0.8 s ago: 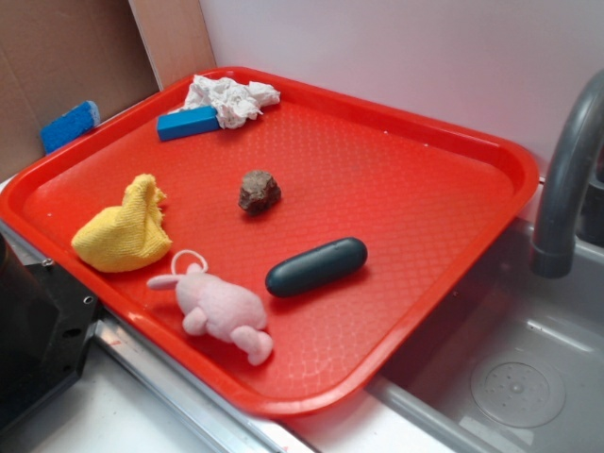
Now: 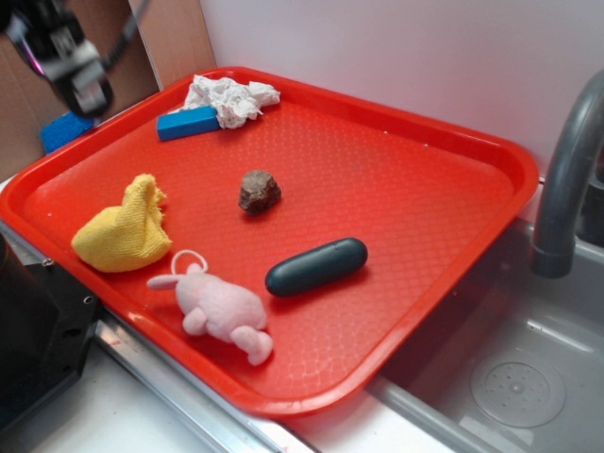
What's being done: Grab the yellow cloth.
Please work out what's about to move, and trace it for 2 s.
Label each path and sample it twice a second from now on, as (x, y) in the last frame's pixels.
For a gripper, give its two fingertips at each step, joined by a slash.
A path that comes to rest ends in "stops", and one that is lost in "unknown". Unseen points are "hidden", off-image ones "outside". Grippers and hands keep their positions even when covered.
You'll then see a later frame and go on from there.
yellow cloth: (124, 230) (126, 233) (123, 239) (80, 206) (54, 186)
robot's right gripper: (71, 78)/(107, 108) (139, 212)/(168, 244) (152, 248)/(169, 272) (74, 250)/(84, 264) (91, 122)/(104, 131)

